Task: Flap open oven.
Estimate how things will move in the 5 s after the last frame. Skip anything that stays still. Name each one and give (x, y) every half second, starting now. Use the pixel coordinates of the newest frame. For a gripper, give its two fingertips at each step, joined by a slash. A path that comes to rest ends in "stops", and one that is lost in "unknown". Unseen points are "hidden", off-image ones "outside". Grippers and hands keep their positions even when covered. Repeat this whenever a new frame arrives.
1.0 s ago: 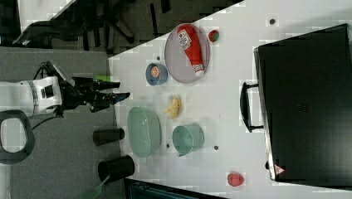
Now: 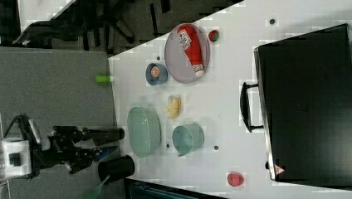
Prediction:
oven door with black handle: (260, 107) (260, 107) (260, 107) (260, 107) (260, 107) (260, 107) (260, 107) (260, 107) (256, 106) (252, 106) (248, 105)
black robot gripper: (117, 148)/(121, 134) (138, 138)/(138, 129) (162, 129)/(158, 125) (209, 120)/(204, 117) (242, 115)/(236, 113) (258, 113)/(253, 113) (261, 110)/(255, 111) (261, 108)/(255, 108) (252, 108)/(247, 108) (243, 109)/(240, 109) (236, 110)/(233, 110)

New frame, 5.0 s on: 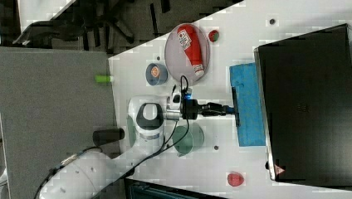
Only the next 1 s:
black robot gripper: (236, 110)/(233, 110) (226, 110)/(222, 108) (202, 102)/(199, 98)

